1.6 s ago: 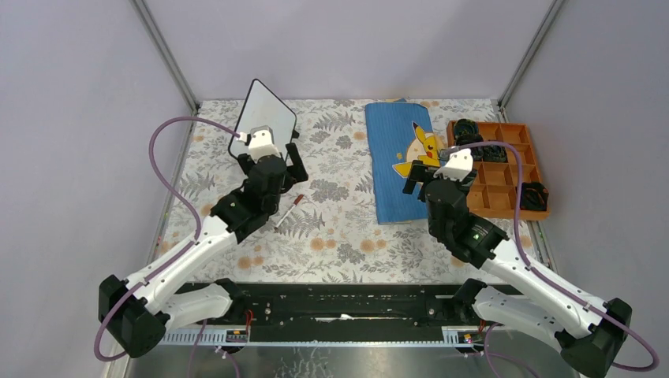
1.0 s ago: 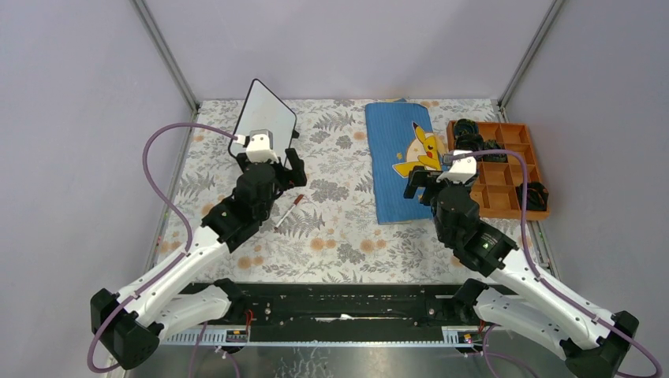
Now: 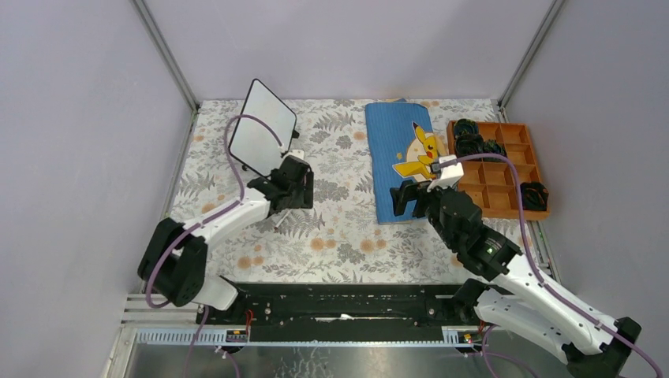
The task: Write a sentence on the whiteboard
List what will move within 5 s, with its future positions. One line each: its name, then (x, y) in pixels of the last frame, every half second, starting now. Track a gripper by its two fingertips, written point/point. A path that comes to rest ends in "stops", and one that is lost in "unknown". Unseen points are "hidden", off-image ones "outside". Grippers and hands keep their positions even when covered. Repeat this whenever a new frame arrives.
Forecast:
white marker pen: (290, 211) (290, 213) (291, 215) (296, 217) (301, 220) (328, 196) (351, 202) stops
robot's left gripper: (289, 200)/(308, 201) (288, 208)/(301, 208) (293, 211)/(303, 211) (302, 214)/(306, 214) (306, 215)/(306, 215) (331, 185)/(331, 185) (352, 197)/(352, 197) (354, 198)/(354, 198) (352, 198)/(357, 198) (345, 184)/(366, 182) (296, 159)/(323, 154)

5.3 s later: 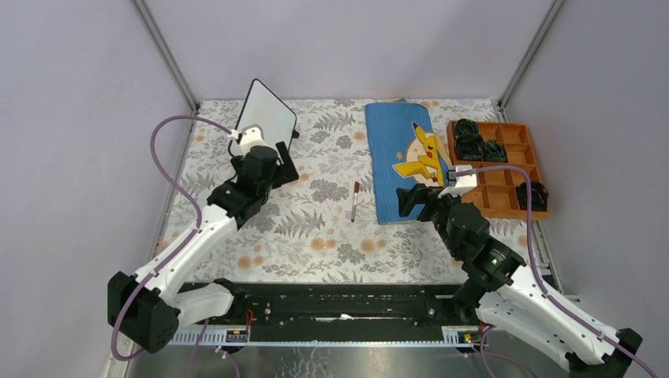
robot's left gripper: (266, 174)/(292, 165) (289, 182)/(307, 171) (296, 176)/(308, 165) (287, 172)/(297, 161) (286, 173)/(295, 164) (283, 173)/(291, 164) (281, 172)/(288, 165) (270, 180)/(276, 174) (271, 180)/(282, 170) stops

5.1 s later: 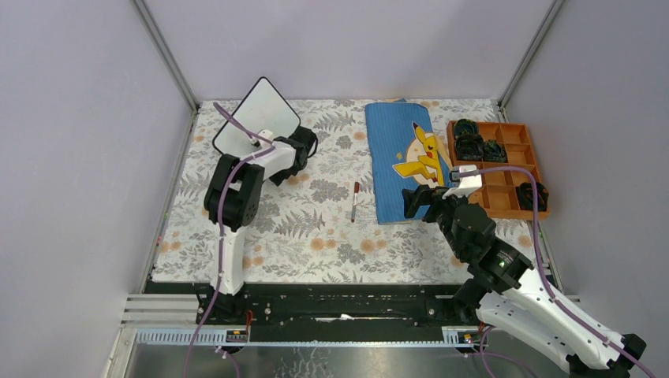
small whiteboard: (256, 124) (256, 124) (256, 124) (257, 126) (268, 132) (289, 141) (302, 148) (307, 152) (312, 156) stops
robot's left gripper: (270, 179)/(280, 168) (268, 179)/(276, 169) (269, 177)/(273, 172) (269, 177)/(270, 176) (273, 186)/(274, 185) (289, 194)/(290, 194) (294, 198)/(295, 198) (297, 200)/(298, 200) (301, 202)/(302, 202) (294, 205)/(312, 201) (296, 193)/(319, 193)
robot's right gripper: (404, 190)/(435, 187) (404, 189)/(436, 187) (404, 189)/(436, 187) (404, 189)/(435, 187) (404, 191)/(435, 189) (404, 193)/(435, 190) (405, 193)/(436, 190) (405, 193)/(436, 190) (405, 193)/(436, 190) (404, 194)/(434, 191) (375, 203)/(401, 199)

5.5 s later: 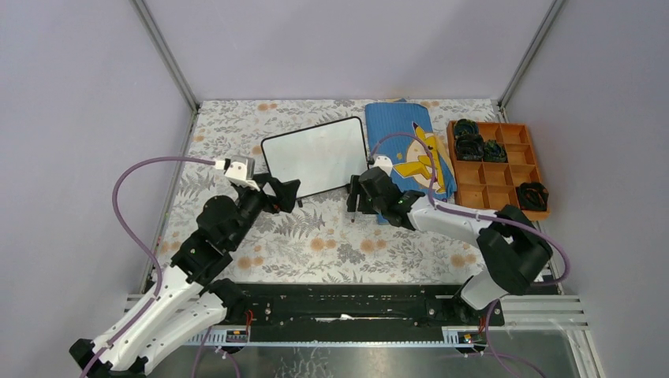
white marker pen: (354, 202) (357, 202) (359, 203) (369, 216) (370, 219) (369, 219) (368, 213) (367, 197) (361, 196) (357, 199) (355, 199)
robot's left gripper: (276, 175)/(301, 181) (273, 175)/(299, 181) (274, 175)/(299, 181) (276, 176)/(301, 182) (277, 177)/(303, 183) (278, 178)/(303, 184) (278, 178)/(303, 183) (310, 174)/(328, 185) (348, 172)/(355, 183) (356, 172)/(360, 179) (358, 174)/(360, 177)
robot's right gripper: (348, 202)/(369, 202) (349, 208)/(364, 209) (356, 210)/(360, 210) (369, 225)/(372, 224) (362, 223)/(375, 220) (366, 222)/(372, 220) (371, 222)/(371, 222) (368, 201)/(368, 201) (361, 198)/(361, 198) (357, 202)/(357, 202) (357, 202)/(357, 202)

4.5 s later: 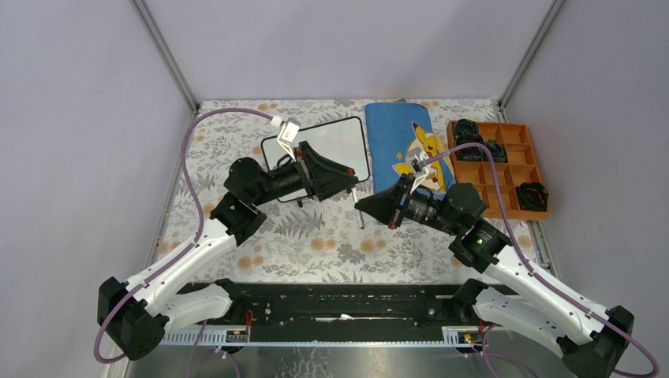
white marker pen: (356, 199) (355, 199) (355, 200) (355, 201) (351, 204) (349, 205) (351, 206) (354, 207) (357, 208) (358, 208) (362, 220)
red marker cap: (351, 176) (351, 179) (351, 180) (350, 181) (346, 183) (343, 184) (343, 185) (345, 186) (345, 187) (346, 188) (332, 163)
robot's left gripper: (357, 173)/(360, 178) (358, 174)/(360, 177) (358, 176)/(360, 178) (358, 178)/(359, 179) (351, 179)/(352, 180) (349, 180)/(350, 180) (349, 179)/(349, 179) (350, 182)/(350, 182) (350, 182)/(350, 182) (350, 183)/(350, 183) (334, 155)/(334, 155)
robot's right gripper: (357, 202)/(357, 202) (357, 203)/(357, 203) (356, 203)/(356, 203) (352, 208)/(359, 196) (346, 201)/(351, 191) (343, 199)/(345, 193) (343, 199)/(343, 199) (350, 202)/(350, 202) (353, 202)/(353, 202) (355, 202)/(355, 202) (358, 214)/(358, 214)

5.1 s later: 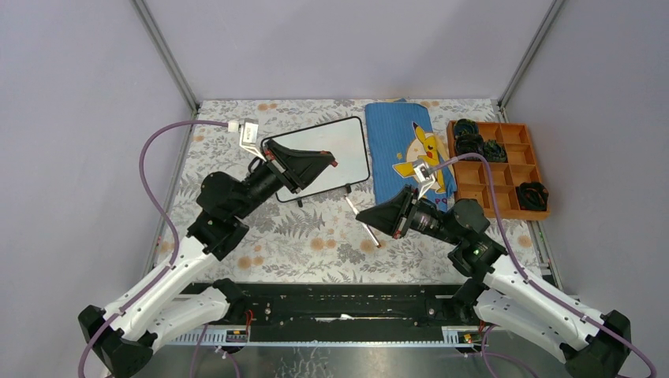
white marker pen: (363, 221) (381, 214) (394, 212) (397, 213) (399, 214) (399, 214) (398, 212) (388, 208) (361, 207) (360, 211) (360, 214)
red marker cap: (330, 160) (323, 186) (322, 215) hidden (342, 235) stops
robot's left gripper: (334, 155)/(334, 155) (324, 176)/(325, 176) (335, 230)/(336, 230) (343, 235)/(344, 235) (342, 235)/(344, 236) (340, 235)/(346, 237) (341, 218)/(358, 223) (323, 190)/(341, 195) (351, 191)/(360, 205) (354, 193)/(359, 203) (356, 196)/(357, 198)
robot's right gripper: (358, 214)/(358, 214) (383, 200)/(383, 200) (391, 204)/(391, 204) (396, 205)/(396, 205) (396, 206)/(396, 206) (396, 206)/(396, 206) (397, 206)/(397, 206) (387, 200)/(387, 200) (355, 198)/(355, 198) (354, 203)/(354, 203) (353, 207)/(353, 207)

